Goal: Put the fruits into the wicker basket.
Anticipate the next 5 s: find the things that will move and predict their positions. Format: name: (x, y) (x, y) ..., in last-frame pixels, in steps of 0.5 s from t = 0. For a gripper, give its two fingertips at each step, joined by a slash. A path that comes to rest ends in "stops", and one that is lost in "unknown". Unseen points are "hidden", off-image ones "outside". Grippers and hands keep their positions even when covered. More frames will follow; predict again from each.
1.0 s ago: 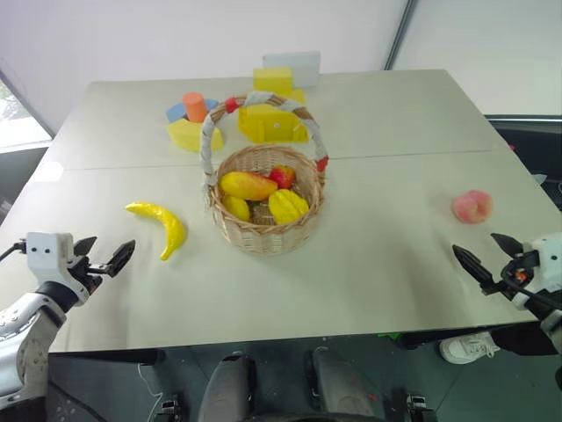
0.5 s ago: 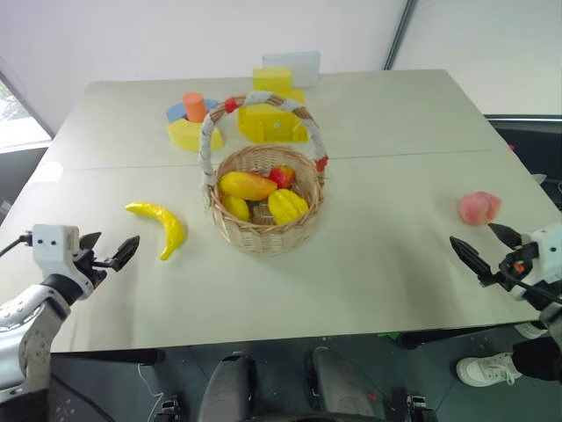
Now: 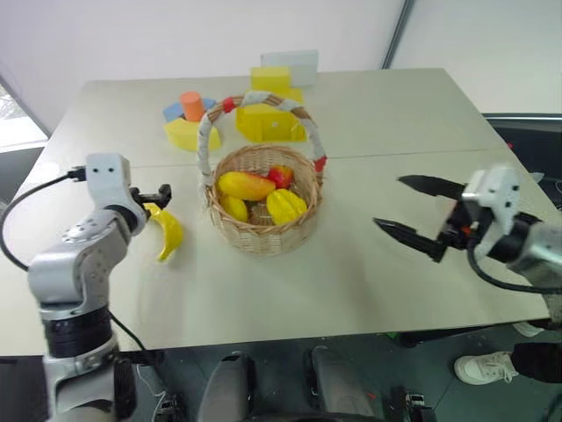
yellow banana: (165, 224) (165, 224) (165, 224) (119, 164) (209, 144) (285, 180) (285, 209) stops
pink peach: hidden (503, 207) (499, 210) (501, 208) (501, 207) (501, 207) (501, 207) (501, 207) (509, 206) (508, 205) (351, 192)
left gripper: (133, 193)/(168, 188) (155, 214)/(191, 210) (162, 217)/(191, 214) (116, 173)/(143, 169) (198, 157)/(229, 174) (274, 173)/(293, 201) (295, 168)/(309, 217) (332, 187)/(350, 237) (322, 190)/(342, 235) (311, 193)/(330, 235) (233, 182)/(256, 219)
right gripper: (397, 178)/(372, 219) (339, 183)/(324, 232) (325, 189)/(308, 243) (330, 187)/(312, 237) (335, 182)/(318, 228) (349, 181)/(328, 223) (395, 181)/(370, 214) (501, 186)/(472, 197) (509, 189)/(487, 200) (508, 193)/(491, 204) (352, 171)/(335, 203)

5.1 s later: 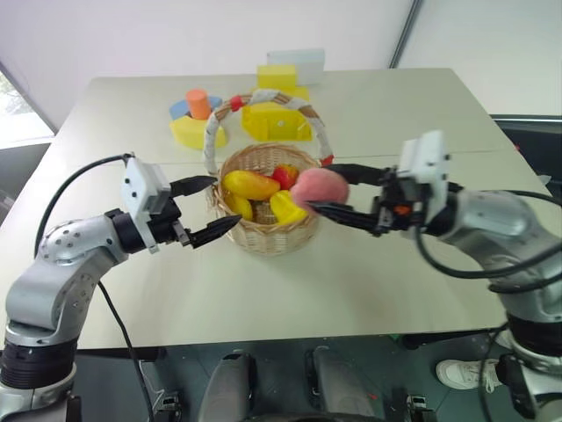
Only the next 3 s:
yellow banana: (285, 209) (285, 209) (286, 209) (303, 204) (367, 187) (419, 182) (446, 178)
pink peach: (320, 190) (275, 191) (254, 209) (270, 202) (330, 183) (384, 173) (413, 165)
wicker basket: (266, 186) (266, 186) (267, 186) (282, 177) (345, 153) (404, 152) (436, 149)
left gripper: (218, 179)/(241, 216) (215, 182)/(240, 218) (215, 184)/(240, 218) (220, 183)/(246, 216) (222, 184)/(247, 218) (216, 190)/(241, 219) (198, 203)/(225, 226)
right gripper: (321, 167)/(304, 203) (307, 163)/(288, 200) (325, 169)/(302, 207) (340, 156)/(318, 164) (410, 139)/(393, 143) (491, 158)/(462, 162) (515, 178)/(479, 190)

